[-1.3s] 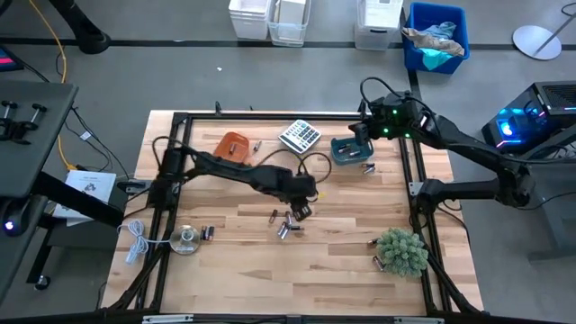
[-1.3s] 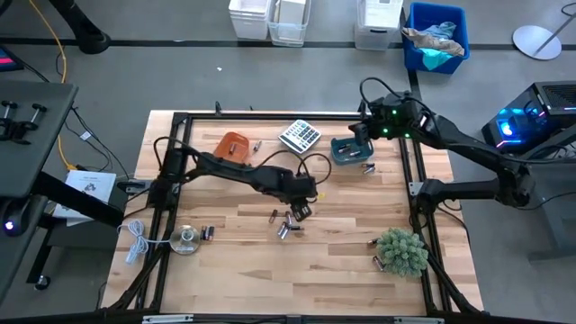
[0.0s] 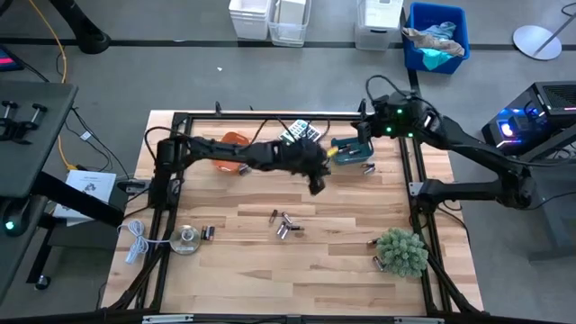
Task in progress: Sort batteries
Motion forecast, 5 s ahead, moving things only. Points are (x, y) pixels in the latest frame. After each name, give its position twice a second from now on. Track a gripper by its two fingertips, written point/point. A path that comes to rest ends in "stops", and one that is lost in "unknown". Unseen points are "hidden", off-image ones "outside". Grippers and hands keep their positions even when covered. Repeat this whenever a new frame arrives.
black and copper battery: (273, 216) (273, 216) (273, 216) (273, 216) hidden (260, 228) (251, 234) hidden hidden hidden hidden
robot's left gripper: (329, 169)/(330, 170) (346, 146)/(348, 151) (312, 153)/(316, 164) (264, 199)/(271, 206) (266, 210)/(274, 217) (266, 208)/(267, 210) (241, 222)/(236, 231) (252, 236)/(242, 250) (251, 238)/(249, 240) (308, 183)/(307, 185) (353, 144)/(354, 146)
robot's right gripper: (351, 124)/(351, 124) (361, 101)/(361, 101) (361, 101)/(361, 101) (363, 104)/(363, 104) (360, 108)/(360, 108) (360, 108)/(360, 108) (360, 112)/(360, 112) (362, 115)/(362, 115) (363, 115)/(363, 115) (364, 113)/(364, 113) (363, 104)/(363, 104)

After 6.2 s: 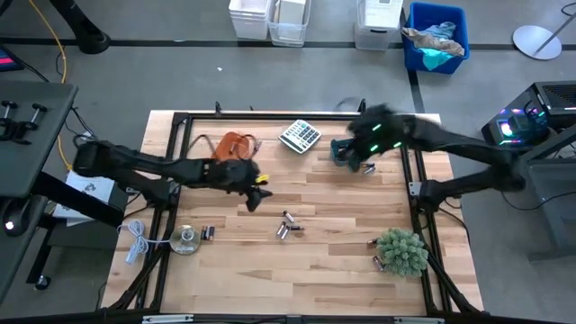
silver battery: (288, 217) (288, 217) hidden hidden hidden hidden hidden (226, 157) (226, 157) hidden hidden
robot's left gripper: (267, 183)/(271, 193) (249, 158)/(252, 170) (238, 152)/(240, 164) (238, 150)/(239, 161) (221, 124)/(221, 136) (217, 116)/(217, 127) (217, 115)/(217, 127) (218, 115)/(219, 127) (232, 120)/(234, 132) (265, 159)/(265, 172) (266, 178)/(267, 190)
robot's right gripper: (335, 157)/(335, 156) (295, 218)/(299, 211) (282, 217)/(289, 211) (288, 213)/(290, 211) (241, 161)/(243, 161) (234, 145)/(235, 145) (226, 145)/(234, 142) (258, 133)/(265, 125) (306, 213)/(309, 201) (335, 237)/(340, 225) (301, 228)/(301, 215)

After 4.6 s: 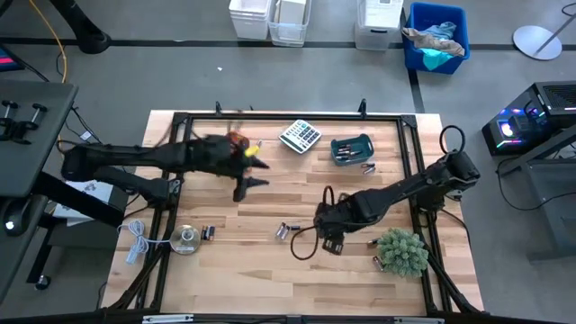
robot's left gripper: (269, 169)/(268, 182) (263, 169)/(264, 181) (230, 129)/(234, 141) (231, 128)/(235, 140) (231, 128)/(236, 141) (230, 125)/(235, 137) (230, 124)/(235, 136) stops
robot's right gripper: (329, 234)/(333, 222) (301, 229)/(300, 216) (297, 221)/(297, 209) (302, 231)/(301, 219) (299, 235)/(298, 224) (312, 204)/(312, 202) (361, 147)/(362, 146) (356, 147)/(357, 147) stops

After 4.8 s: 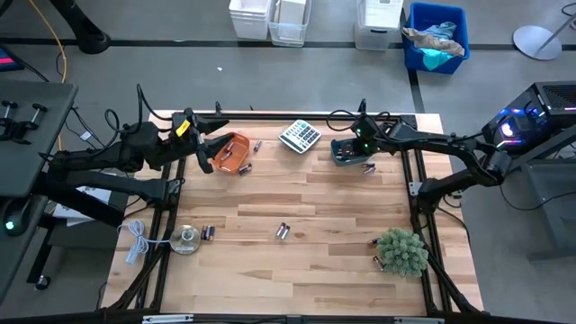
robot's left gripper: (229, 121)/(233, 133) (229, 121)/(233, 133) (229, 121)/(233, 133) (229, 121)/(233, 133) (229, 121)/(233, 133) (229, 121)/(233, 133) (252, 139)/(255, 152) (275, 191)/(277, 203) (276, 224)/(282, 231) stops
robot's right gripper: (353, 150)/(355, 150) (353, 150)/(355, 150) (353, 150)/(355, 150) (351, 150)/(355, 150) (347, 147)/(354, 147) (337, 128)/(345, 125) (328, 144)/(335, 139) (348, 160)/(355, 156) (364, 177)/(371, 171) stops

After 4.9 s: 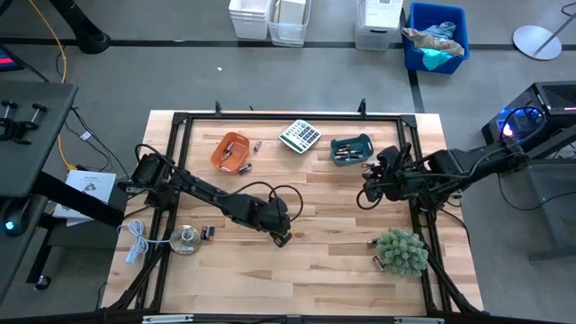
robot's left gripper: (277, 220)/(283, 227) (276, 223)/(282, 230) (268, 222)/(268, 223) (232, 149)/(234, 150) (224, 154)/(226, 156) (232, 157)/(241, 164) (273, 215)/(281, 224) (284, 225)/(294, 235) (279, 236)/(288, 245) (282, 226)/(291, 235) (284, 230)/(285, 231)

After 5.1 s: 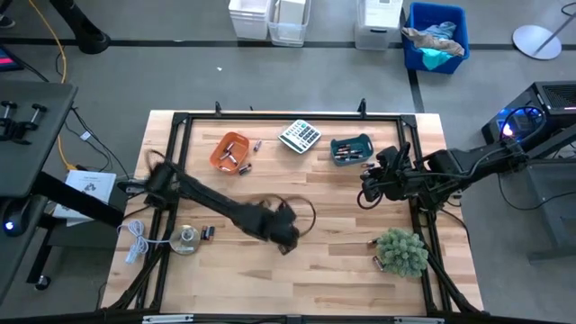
robot's left gripper: (284, 221)/(285, 223) (237, 153)/(239, 154) (226, 151)/(228, 153) (240, 146)/(250, 153) (268, 170)/(275, 177) (276, 172)/(281, 180) (276, 173)/(281, 181) (277, 173)/(281, 181) (278, 176)/(281, 185) stops
robot's right gripper: (361, 176)/(369, 171) (360, 177)/(367, 172) (356, 178)/(363, 173) (356, 180)/(363, 175) (355, 180)/(362, 175) (350, 226)/(353, 218) (372, 242)/(371, 232) (369, 237)/(367, 227) (383, 236)/(387, 228) (378, 237)/(383, 229) (381, 237)/(382, 235)

